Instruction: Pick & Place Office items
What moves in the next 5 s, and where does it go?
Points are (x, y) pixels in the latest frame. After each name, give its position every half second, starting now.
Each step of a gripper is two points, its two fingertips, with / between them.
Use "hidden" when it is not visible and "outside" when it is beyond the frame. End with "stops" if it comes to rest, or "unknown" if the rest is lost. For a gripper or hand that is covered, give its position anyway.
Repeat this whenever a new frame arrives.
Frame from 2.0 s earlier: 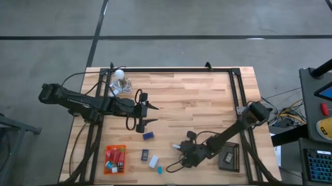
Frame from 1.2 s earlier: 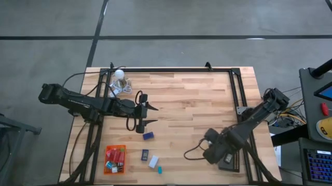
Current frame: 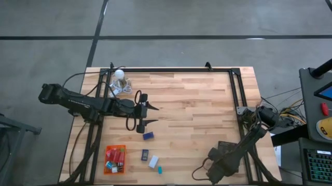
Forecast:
robot's left gripper: (159, 110)/(158, 120) (159, 110)/(158, 120) (159, 110)/(158, 120) (159, 110)/(158, 120) (159, 110)/(158, 120) (159, 110)/(158, 120) (153, 109)/(151, 119) (139, 106)/(138, 116) (136, 111)/(135, 121) stops
robot's right gripper: (224, 163)/(226, 162) (225, 161)/(228, 159) (225, 160)/(230, 157) (225, 160)/(231, 156) (225, 162)/(231, 157) (211, 151)/(217, 145) (191, 168)/(194, 158) (186, 178)/(186, 166) (179, 168)/(180, 157) stops

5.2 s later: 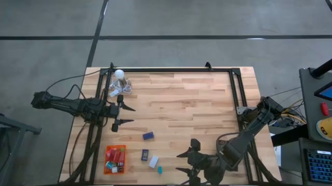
robot's right gripper: (177, 167)/(177, 156) (168, 168)/(170, 159) (161, 175)/(163, 166) (157, 170)/(162, 164) (158, 168)/(165, 165) (158, 168)/(165, 165) (163, 175)/(167, 167) (169, 176)/(170, 167) (169, 173)/(169, 164) (169, 171)/(168, 162) (166, 169)/(165, 160)

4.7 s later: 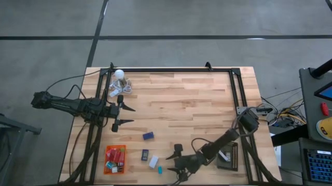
robot's right gripper: (167, 169)/(166, 161) (165, 169)/(164, 160) (164, 168)/(163, 160) (163, 171)/(162, 163) (162, 174)/(161, 165) (160, 173)/(158, 164) (158, 174)/(157, 165) (158, 175)/(157, 167) (158, 174)/(157, 169) (159, 174)/(157, 168) (162, 171)/(162, 165)

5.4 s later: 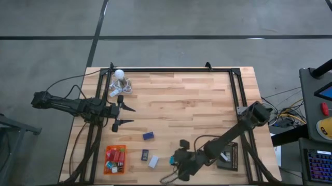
small teal box: (172, 161) (196, 155) (214, 153) (221, 154) (221, 154) (220, 154) (220, 154) hidden hidden (224, 160) (224, 160)
robot's right gripper: (171, 164)/(171, 158) (193, 157)/(196, 153) (215, 161)/(220, 159) (224, 163)/(230, 161) (222, 163)/(227, 161) (221, 161)/(228, 159) (221, 162)/(228, 159) (221, 159)/(228, 156) (201, 138)/(207, 131) (176, 130)/(180, 122) (164, 134)/(165, 125)

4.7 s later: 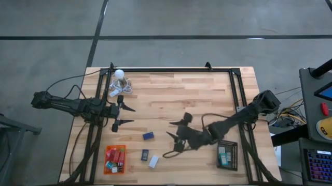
dark blue box: (148, 136) (148, 136) (148, 136) (148, 136) (148, 136) (148, 136) (148, 135) (147, 135) (154, 129) hidden hidden
robot's right gripper: (167, 131)/(170, 123) (164, 134)/(164, 126) (160, 133)/(160, 125) (154, 136)/(153, 129) (151, 138)/(151, 131) (150, 138)/(149, 131) (150, 137)/(149, 132) (150, 137)/(149, 132) (154, 131)/(154, 126) (173, 133)/(174, 127) (190, 143)/(193, 139)

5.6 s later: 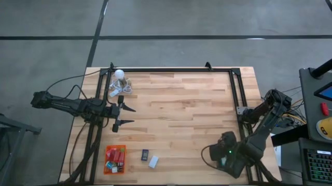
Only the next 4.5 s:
robot's right gripper: (217, 150)/(222, 149) (226, 151)/(232, 150) (226, 154)/(231, 153) (224, 154)/(231, 152) (223, 154)/(231, 152) (217, 148)/(225, 145) (191, 134)/(197, 127) (171, 135)/(176, 126) (162, 145)/(160, 135) (163, 142)/(158, 134)

